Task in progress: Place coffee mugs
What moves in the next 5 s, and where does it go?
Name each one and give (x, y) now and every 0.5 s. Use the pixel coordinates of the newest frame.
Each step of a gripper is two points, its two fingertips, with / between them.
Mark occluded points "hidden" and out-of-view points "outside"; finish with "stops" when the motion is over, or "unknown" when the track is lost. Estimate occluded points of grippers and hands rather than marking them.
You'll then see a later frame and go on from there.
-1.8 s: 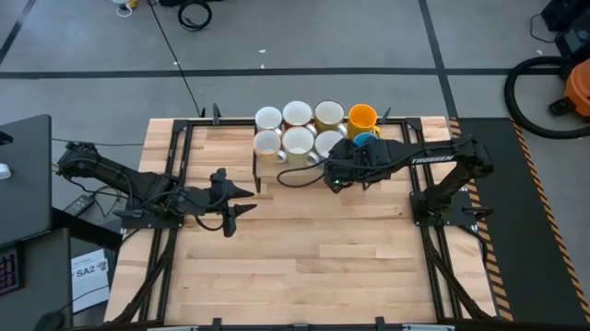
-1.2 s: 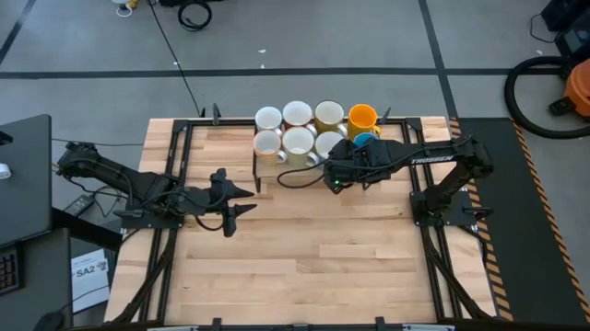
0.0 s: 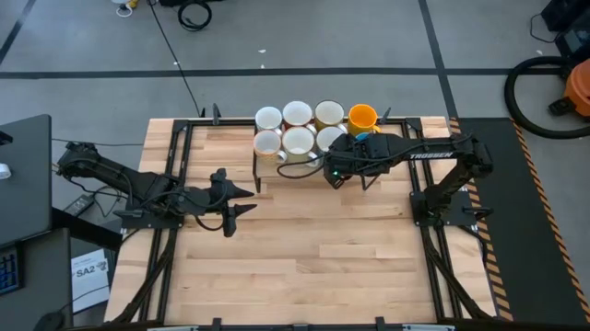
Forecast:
robot's right gripper: (342, 161)/(347, 156) (349, 158)/(355, 153) (368, 157)/(372, 153) (386, 162)/(388, 156) (371, 183)/(371, 176) (388, 178)/(386, 171) (398, 178)/(396, 172) (389, 183)/(388, 177) (379, 188)/(377, 182) (373, 192)/(372, 186) (369, 194)/(368, 187)

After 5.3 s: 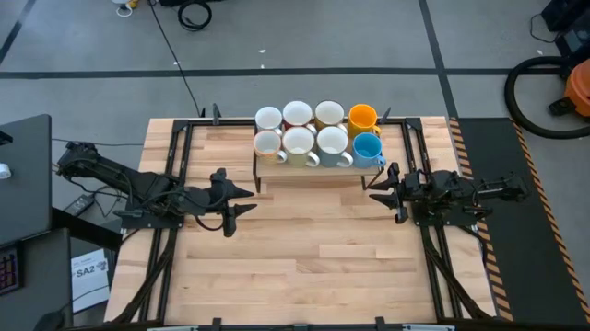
robot's left gripper: (254, 195)/(257, 205) (256, 191)/(258, 203) (262, 171)/(262, 182) (230, 163)/(231, 175) (220, 171)/(220, 182) (222, 181)/(221, 191) (224, 185)/(223, 195) (230, 188)/(229, 199) stops

